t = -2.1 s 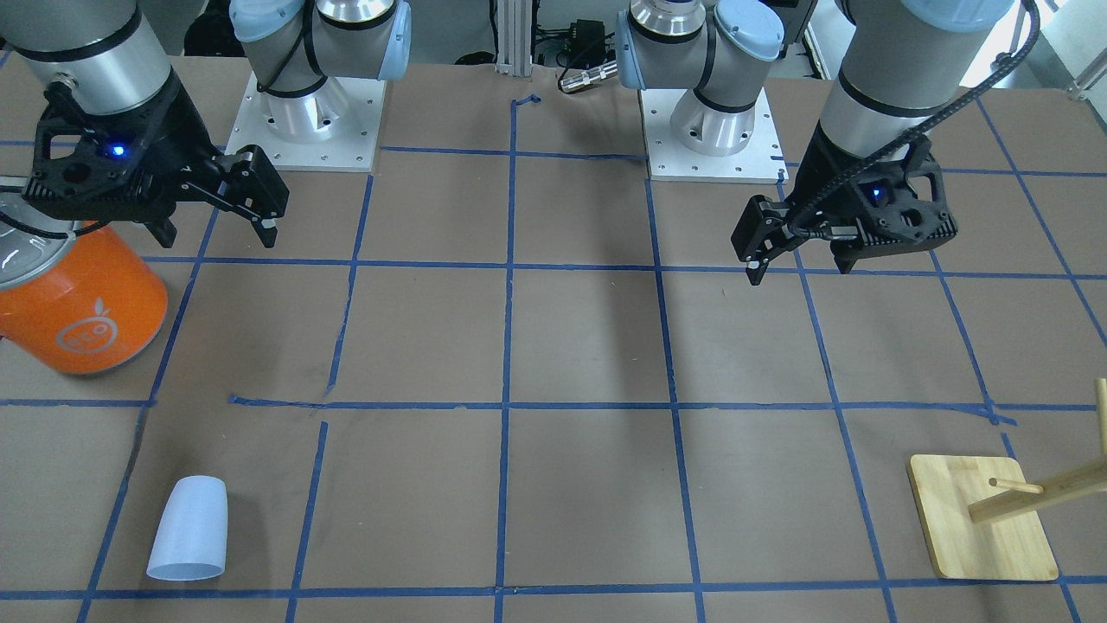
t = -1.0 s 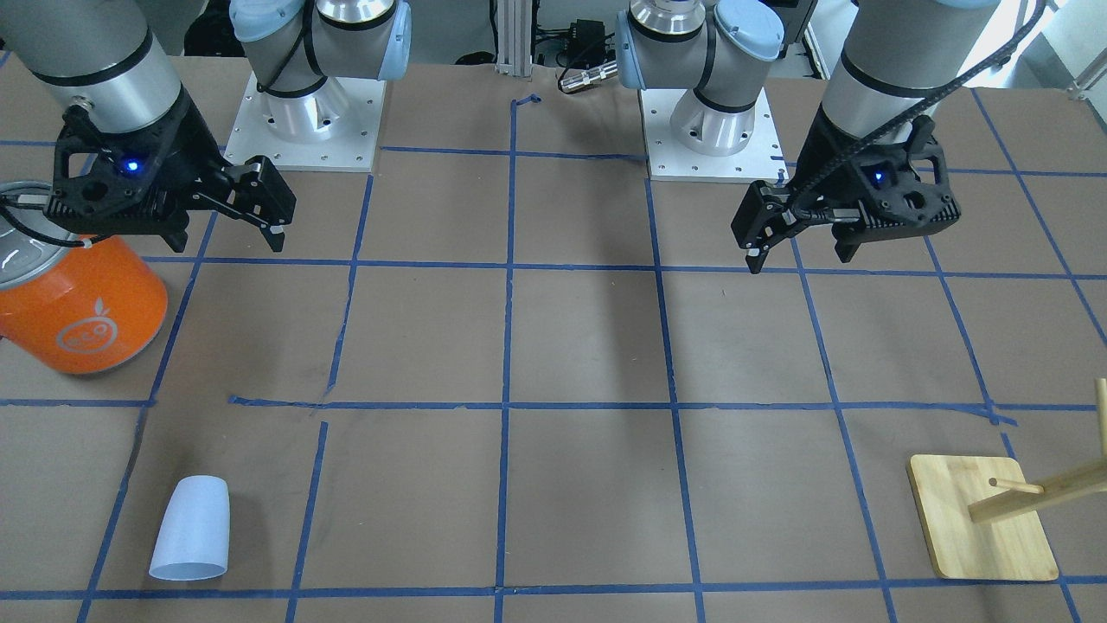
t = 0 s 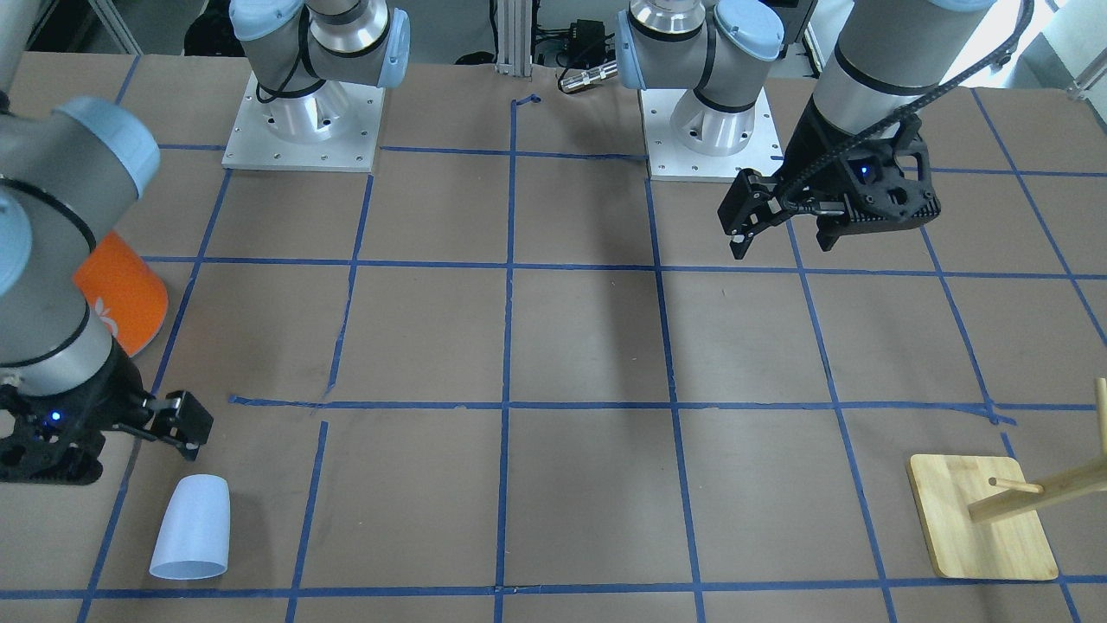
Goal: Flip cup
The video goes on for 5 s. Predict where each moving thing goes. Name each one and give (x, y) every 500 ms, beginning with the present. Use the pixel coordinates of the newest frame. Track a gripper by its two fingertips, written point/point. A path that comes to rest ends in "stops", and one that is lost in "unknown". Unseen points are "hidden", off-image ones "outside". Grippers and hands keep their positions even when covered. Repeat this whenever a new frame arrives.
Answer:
pale blue cup: (190, 528) (189, 527) (188, 527) (187, 526) (189, 527) (192, 528) (196, 529) (202, 529) (362, 472) (478, 420) (510, 395)
robot's right gripper: (191, 448)/(101, 444) (206, 522)/(123, 522) (211, 542)/(134, 543) (206, 552)/(130, 552) (208, 558)/(135, 553) (206, 567)/(140, 548) (209, 570)/(151, 550) (244, 562)/(180, 560) (431, 485)/(370, 512) (532, 393)/(497, 436) (553, 359)/(544, 409)

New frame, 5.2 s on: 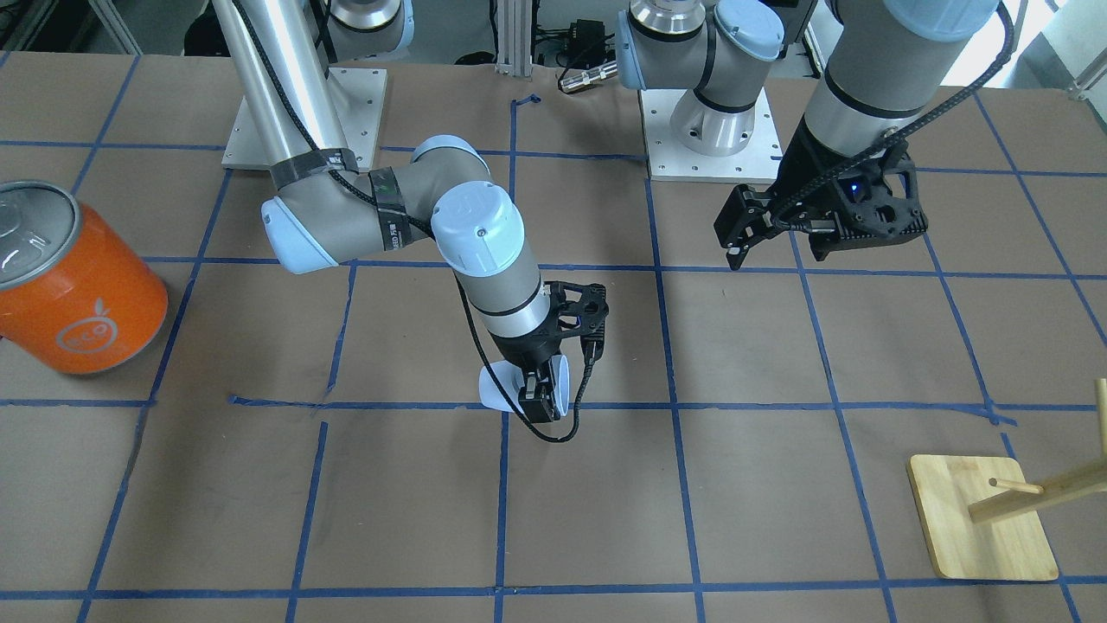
pale blue cup: (522, 386) (522, 393) (525, 399) (528, 404) (534, 408) stops
robot's left gripper: (810, 255)/(734, 264) (811, 256)/(735, 265) (812, 257)/(735, 266) (811, 260)/(735, 269) (805, 266)/(730, 276) (792, 277)/(718, 284) (779, 285)/(707, 291) (710, 334)/(645, 332) (652, 383)/(593, 378) (615, 415)/(560, 410) (576, 413)/(525, 407)
robot's right gripper: (557, 363)/(553, 413) (554, 371)/(552, 420) (555, 378)/(554, 427) (559, 381)/(557, 430) (561, 380)/(559, 430) (564, 373)/(556, 430) (538, 349)/(504, 408) (403, 257)/(338, 308) (283, 208)/(185, 229) (249, 220)/(142, 225) (252, 231)/(152, 225)

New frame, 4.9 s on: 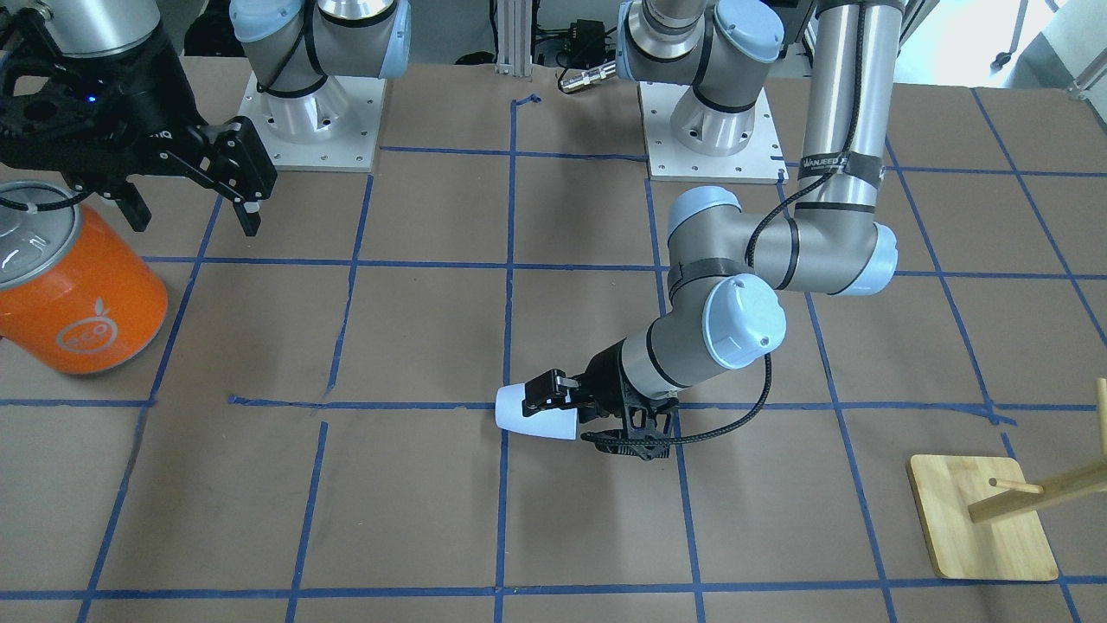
pale blue cup: (538, 410) (538, 410) (538, 410) (556, 416) (597, 428) (670, 450) (743, 472) (783, 484) stops
robot's left gripper: (581, 415)/(529, 409) (570, 408)/(516, 402) (553, 407)/(521, 405) (554, 414)/(536, 416) (576, 422)/(572, 423) (666, 451)/(662, 451) (756, 484)/(752, 485) (769, 487)/(765, 488) (786, 483)/(755, 487) (829, 410)/(754, 420) (835, 297)/(755, 304)
robot's right gripper: (251, 230)/(149, 226) (263, 232)/(165, 230) (267, 231)/(169, 230) (269, 232)/(172, 230) (272, 231)/(176, 230) stops

